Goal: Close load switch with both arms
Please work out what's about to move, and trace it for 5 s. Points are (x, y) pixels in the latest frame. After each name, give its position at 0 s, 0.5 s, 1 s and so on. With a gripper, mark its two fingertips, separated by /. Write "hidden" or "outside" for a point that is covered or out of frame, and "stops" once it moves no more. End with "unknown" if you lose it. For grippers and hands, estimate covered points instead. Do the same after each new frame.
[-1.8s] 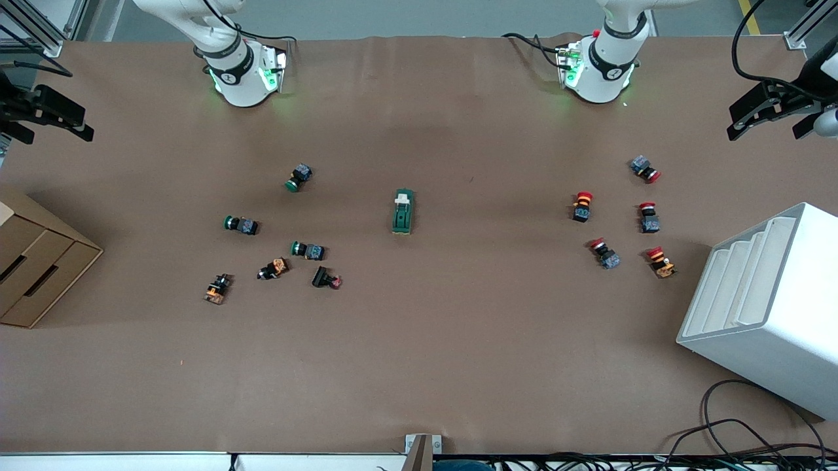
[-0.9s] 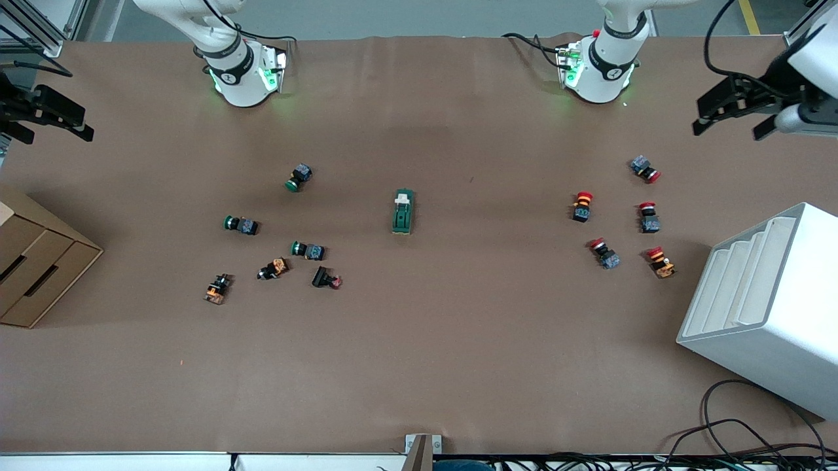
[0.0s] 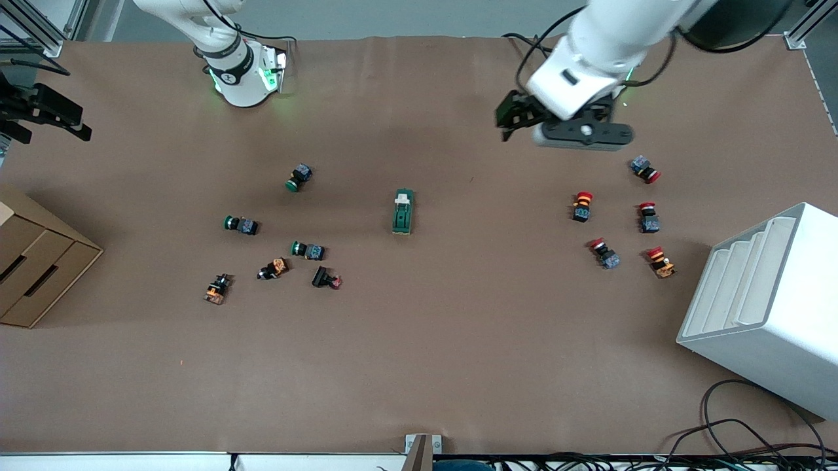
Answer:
robot's left gripper: (507, 137)/(557, 140) (421, 151)/(467, 146) (381, 160)/(422, 151) (372, 159)/(408, 150) (389, 161)/(422, 153) (394, 163)/(426, 159) (393, 174)/(424, 172) (390, 185)/(421, 183) stops
robot's right gripper: (32, 138)/(88, 136) (28, 138)/(84, 136) (27, 139)/(84, 136) (27, 140)/(84, 135) (27, 145)/(83, 140) (40, 180)/(90, 179) (85, 192)/(124, 199) (212, 188)/(245, 213) (305, 199)/(330, 226) (369, 196)/(390, 219) (396, 199)/(415, 220)

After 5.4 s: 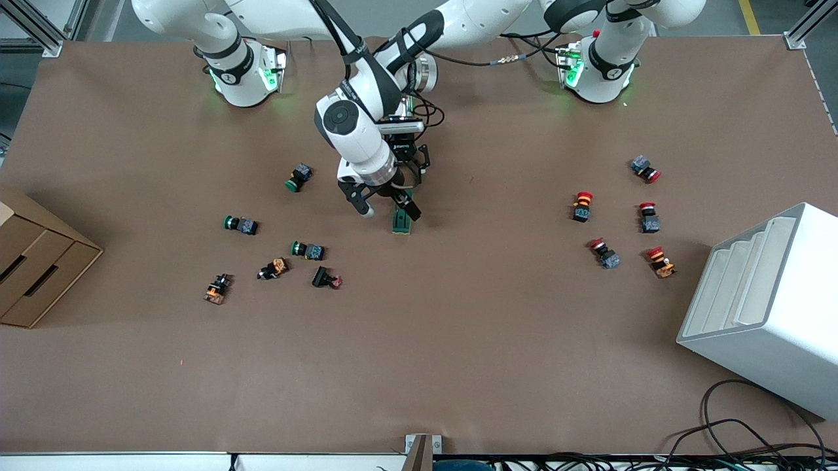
white lever of green load switch: (402, 199) (402, 199) (402, 199) (402, 199) (402, 200) (401, 207) (401, 214) (401, 221) (401, 226) stops
robot's right gripper: (397, 196)/(416, 218) (397, 191)/(416, 211) (399, 188)/(419, 208) (403, 192)/(422, 212) (403, 193)/(423, 213) (403, 202)/(422, 223) (400, 212)/(418, 233) (399, 218)/(418, 239) (400, 226)/(418, 248) (400, 228)/(418, 250) (392, 236)/(410, 258)

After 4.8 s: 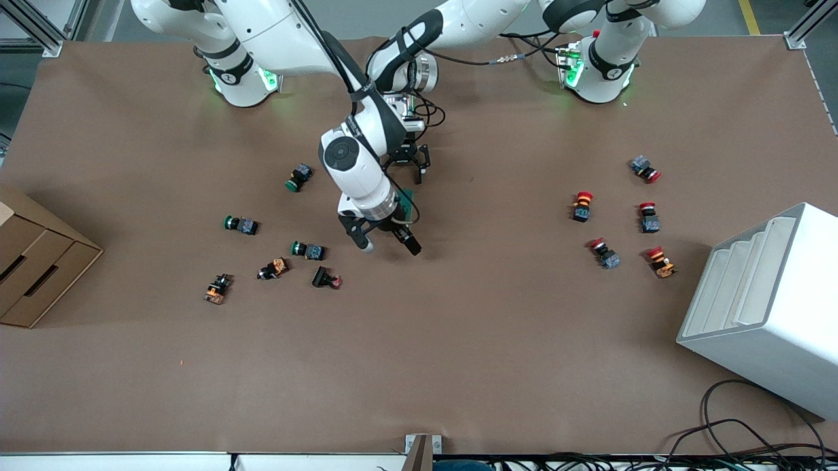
robot's left gripper: (388, 185)/(419, 183) (388, 185)/(419, 183) (387, 186)/(418, 184) (388, 188)/(420, 184) (388, 192)/(419, 188) (384, 193)/(416, 185) (378, 209)/(413, 199) (384, 231)/(422, 218) (428, 233)/(472, 217) (542, 239)/(590, 218) (646, 227)/(699, 214)
robot's right gripper: (398, 231)/(416, 253) (363, 247)/(383, 271) (222, 235)/(255, 250) (69, 213)/(117, 215) (25, 202)/(78, 205) (9, 193)/(64, 197) (39, 181)/(91, 188) (40, 179)/(93, 183) (35, 157)/(88, 161) (15, 130)/(71, 133) (17, 133)/(73, 137)

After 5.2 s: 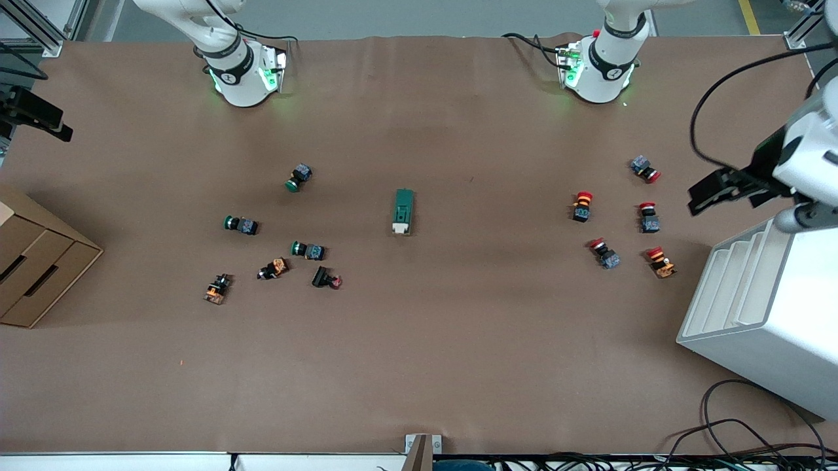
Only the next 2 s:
robot's left gripper: (697, 209)/(752, 201) (721, 154)/(778, 151) (699, 124)/(755, 123) (686, 117)/(742, 118) (701, 120)/(757, 119)

